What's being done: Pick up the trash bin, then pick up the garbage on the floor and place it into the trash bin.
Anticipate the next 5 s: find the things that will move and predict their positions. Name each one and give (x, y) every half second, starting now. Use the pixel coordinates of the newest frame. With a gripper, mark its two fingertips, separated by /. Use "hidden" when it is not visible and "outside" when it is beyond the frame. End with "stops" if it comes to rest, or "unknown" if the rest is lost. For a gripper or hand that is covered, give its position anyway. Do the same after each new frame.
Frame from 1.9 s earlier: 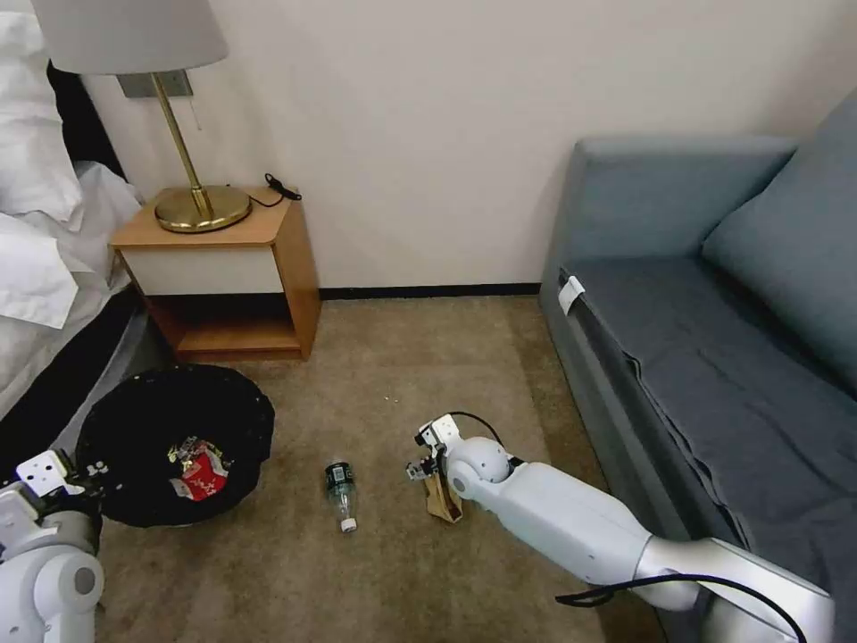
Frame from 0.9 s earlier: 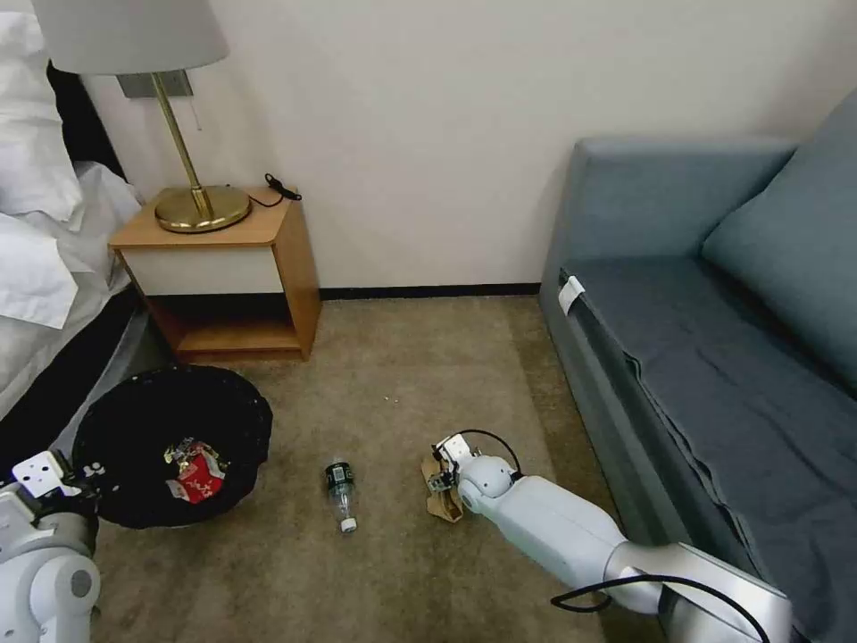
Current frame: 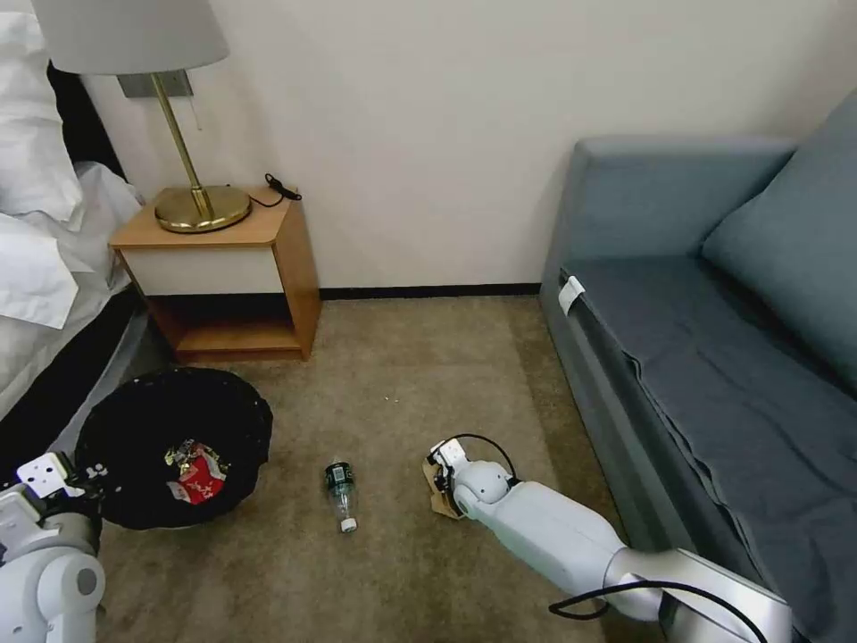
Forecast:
trash bin with black liner: (174, 449) (178, 450) (191, 450) (207, 452) (216, 450) (225, 446) (226, 446) (214, 447) (199, 448) (187, 449) (182, 450)
crumpled brown paper bag: (443, 488) (441, 483) (433, 456) (376, 415) (271, 403) (240, 441) (243, 455) (237, 461) (224, 462) (215, 462) (211, 464)
robot's left gripper: (94, 463)/(96, 462) (100, 462)/(102, 461) (108, 463)/(110, 462) (135, 462)/(137, 461) (143, 460)/(145, 459) (152, 454)/(154, 454) (152, 455)/(153, 454) (145, 455)/(147, 455) (113, 460)/(115, 459) (106, 463)/(108, 462) (107, 464)/(109, 463)
robot's right gripper: (445, 468)/(441, 471) (438, 466)/(438, 466) (434, 450)/(434, 450) (370, 370)/(370, 370) (253, 386)/(253, 386) (229, 427)/(229, 427) (248, 415)/(219, 432) (265, 380)/(205, 410) (354, 303)/(300, 320) (378, 390)/(337, 411) (367, 450)/(329, 478)

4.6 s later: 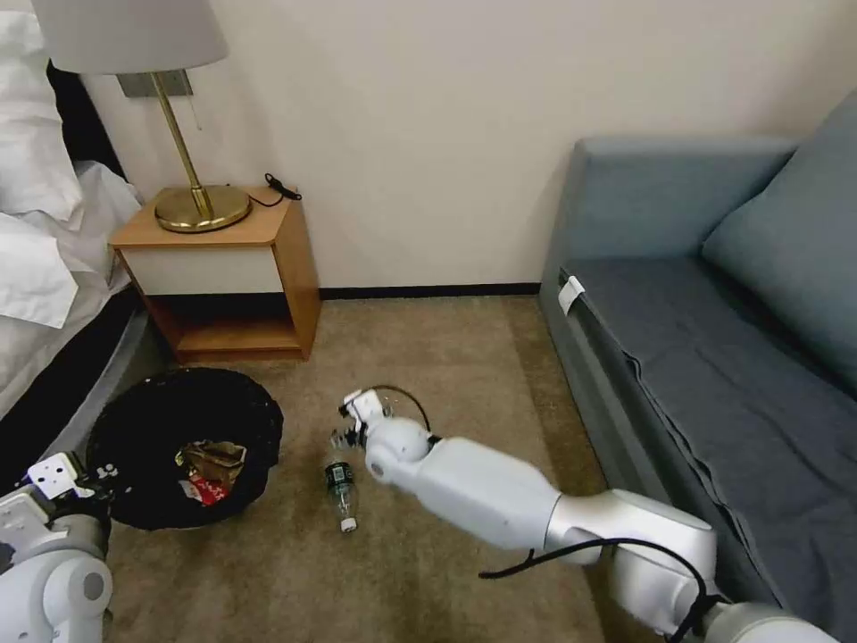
trash bin with black liner: (185, 449) (182, 451) (179, 453) (177, 455) (177, 458) (178, 459) (177, 459) (176, 457) (183, 455) (203, 454) (215, 452)
crumpled brown paper bag: (213, 462) (210, 464) (208, 466) (206, 468) (206, 470) (208, 472) (207, 471) (205, 470) (212, 468) (230, 468) (240, 466)
clear plastic bottle with green label: (341, 493) (341, 493) (341, 493) (341, 493) (339, 494) (334, 494) (323, 492) (345, 455) (351, 373) (281, 347) (252, 381)
robot's left gripper: (106, 463)/(108, 462) (106, 464)/(108, 464) (96, 469)/(98, 468) (96, 470)/(98, 469) (96, 473)/(98, 472) (99, 475)/(100, 474) (97, 475)/(99, 474) (95, 473)/(97, 472) (102, 469)/(104, 468) (130, 467)/(132, 466) (143, 463)/(144, 463)
robot's right gripper: (377, 403)/(336, 425) (365, 456)/(328, 486) (361, 478)/(325, 511) (370, 490)/(335, 523) (370, 501)/(347, 525) (361, 510)/(351, 519) (345, 508)/(336, 518) (371, 468)/(361, 477) (378, 395)/(367, 402) (310, 373)/(295, 380) (270, 431)/(255, 442)

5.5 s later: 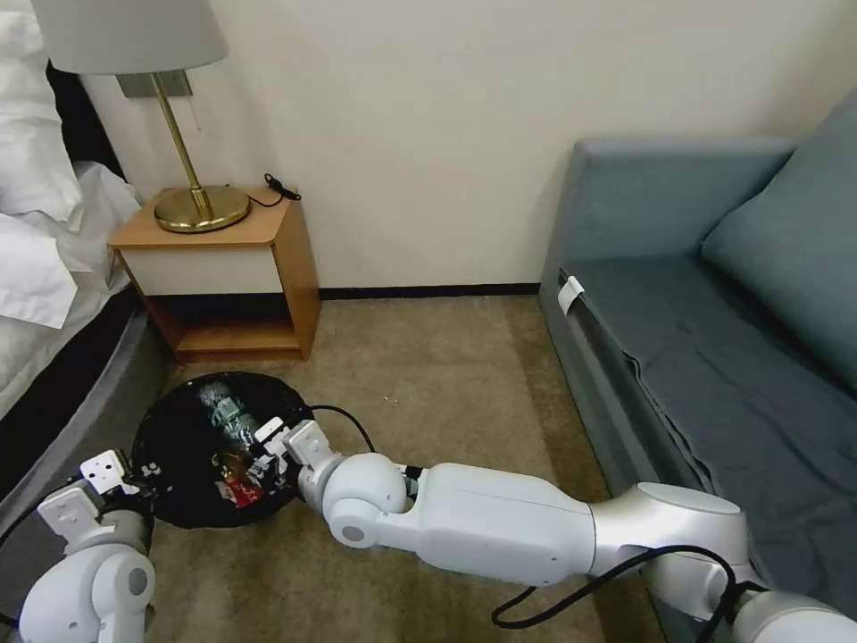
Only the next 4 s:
trash bin with black liner: (224, 450) (227, 454) (238, 470) (239, 489) stops
crumpled brown paper bag: (246, 463) (252, 466) (265, 483) (266, 498) stops
clear plastic bottle with green label: (237, 425) (217, 484) (230, 496) hidden hidden hidden hidden hidden hidden
robot's left gripper: (149, 462)/(151, 461) (153, 463)/(154, 462) (171, 487)/(173, 485) (177, 511)/(178, 509) (146, 506)/(164, 493) (115, 454)/(170, 432) (166, 394)/(232, 392) (183, 391)/(253, 390) (189, 393)/(259, 392)
robot's right gripper: (271, 444)/(247, 463) (283, 419)/(234, 457) (297, 373)/(241, 410) (308, 374)/(253, 411) (308, 380)/(254, 415) (320, 359)/(262, 387) (522, 257)/(458, 270) (600, 301)/(528, 301) (617, 332)/(543, 326)

